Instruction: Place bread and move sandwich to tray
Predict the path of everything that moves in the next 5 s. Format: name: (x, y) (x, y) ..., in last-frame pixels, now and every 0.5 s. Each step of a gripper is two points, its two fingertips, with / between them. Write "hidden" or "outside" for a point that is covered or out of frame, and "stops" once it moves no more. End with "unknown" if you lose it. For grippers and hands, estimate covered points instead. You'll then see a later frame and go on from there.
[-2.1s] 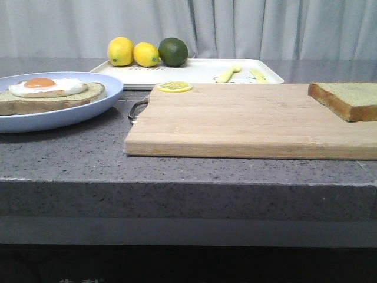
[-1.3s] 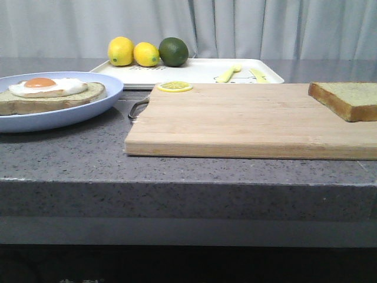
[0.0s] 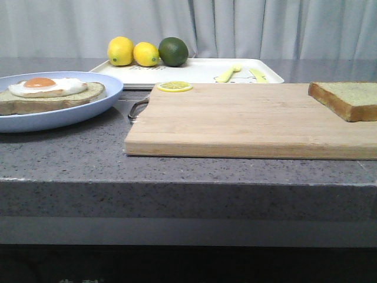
plain bread slice: (349, 101) (349, 101) (349, 101) (349, 101) (349, 101) (347, 92) (338, 46) (205, 22) (58, 16) (32, 26) (39, 59)
right gripper: outside outside outside outside outside outside outside outside outside (62, 7)/(74, 15) (62, 38)/(76, 48)

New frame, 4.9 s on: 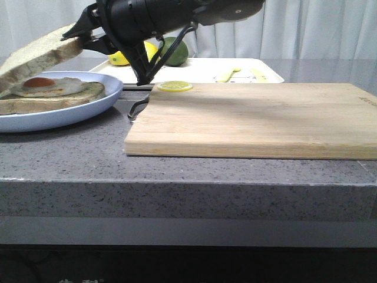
plain bread slice: (39, 58) (42, 60) (43, 60) (45, 62) (50, 68) (54, 74) stops
right gripper: (61, 38)/(75, 47) (63, 39)/(78, 50) (56, 30)/(76, 52) (51, 25)/(74, 54) outside outside outside outside outside outside outside

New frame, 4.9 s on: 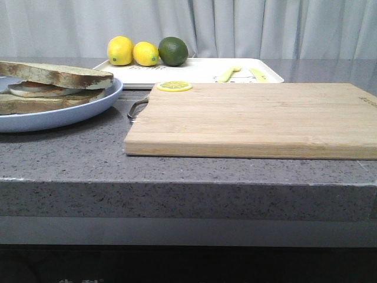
plain bread slice: (55, 75) (63, 73) (101, 41) (130, 29) (141, 39) (152, 49) stops
light blue plate: (52, 102) (57, 100) (85, 65) (110, 50) (125, 60) (140, 69) (143, 70) stops
toast with fried egg: (50, 97) (55, 96) (89, 64) (117, 48) (130, 55) (144, 61) stops
left gripper: outside outside (51, 28)/(40, 37) (53, 22)/(44, 30) (57, 12)/(49, 19) (61, 2)/(55, 8) outside outside outside outside outside

